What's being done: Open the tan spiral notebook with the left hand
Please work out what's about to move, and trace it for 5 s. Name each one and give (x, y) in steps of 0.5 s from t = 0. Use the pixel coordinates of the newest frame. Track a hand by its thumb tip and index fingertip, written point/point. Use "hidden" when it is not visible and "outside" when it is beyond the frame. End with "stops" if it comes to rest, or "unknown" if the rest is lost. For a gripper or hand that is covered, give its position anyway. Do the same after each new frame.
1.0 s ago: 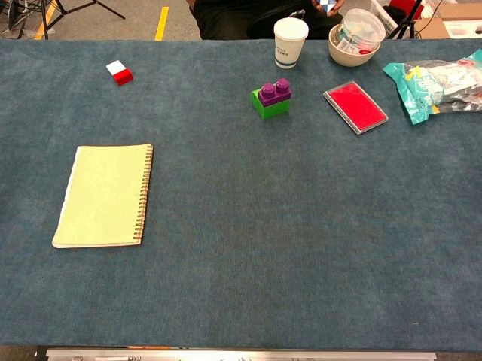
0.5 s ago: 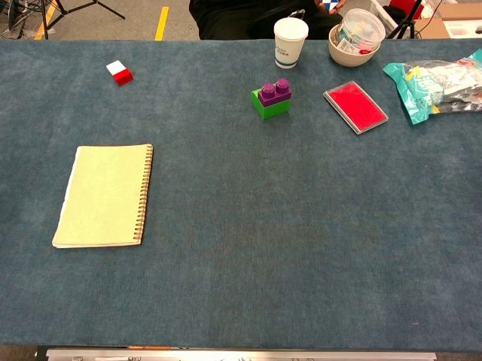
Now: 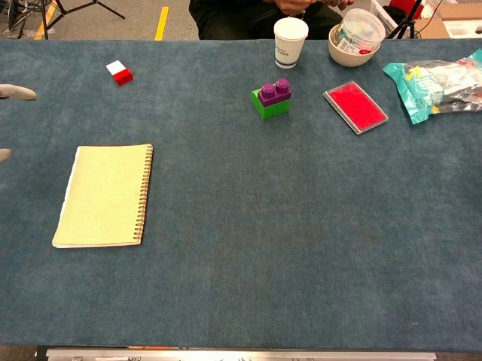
tan spiral notebook: (105, 196) (105, 196) (105, 196) (105, 196) (105, 196) (105, 196) (105, 196) (114, 197) (140, 200) (158, 204) (177, 213)
left five-fingered robot hand: (10, 153)/(35, 96) (56, 172)/(91, 135) (69, 179)/(106, 148) (67, 181)/(104, 153) (61, 184)/(98, 157) (66, 188)/(103, 161) (69, 190)/(108, 163) (78, 190)/(117, 162) (102, 190)/(137, 157) (119, 195)/(158, 160) (150, 203)/(172, 187)
human hand on the left: (310, 0)/(313, 3) (310, 0)/(315, 2) (314, 0)/(319, 2) (315, 0)/(320, 2) (315, 0)/(321, 2) (318, 0)/(324, 2) (319, 0)/(325, 3) (319, 0)/(327, 4) (319, 0)/(325, 5) (331, 0)/(339, 9) (331, 0)/(339, 8)
human hand on the right: (331, 2)/(341, 8) (331, 2)/(340, 7) (333, 2)/(342, 8) (332, 2)/(342, 8) (332, 2)/(343, 8) (333, 3)/(343, 9) (333, 3)/(343, 9) (334, 3)/(343, 9) (333, 4)/(343, 9) (341, 3)/(346, 7) (343, 5)/(341, 11)

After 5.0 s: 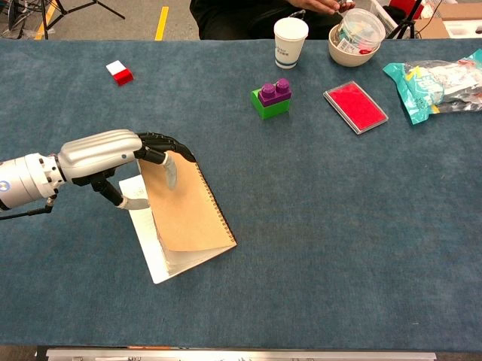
tan spiral notebook: (177, 213) (178, 214) (179, 215) (189, 218) (171, 211) (111, 181) (106, 190) (123, 205) (132, 218) stops
left five-fingered robot hand: (150, 203)/(172, 187) (151, 202)/(150, 193) (154, 204)/(160, 198) (167, 196)/(176, 198) (139, 188)/(148, 190) (73, 156)/(84, 158) (105, 153)/(113, 155) (158, 170)/(166, 176) (195, 189)/(202, 198) (207, 198)/(238, 165) (143, 148)/(175, 95)
human hand on the right: (343, 5)/(341, 11) (338, 3)/(341, 9) outside (327, 2)/(331, 5) (322, 8)/(328, 12) stops

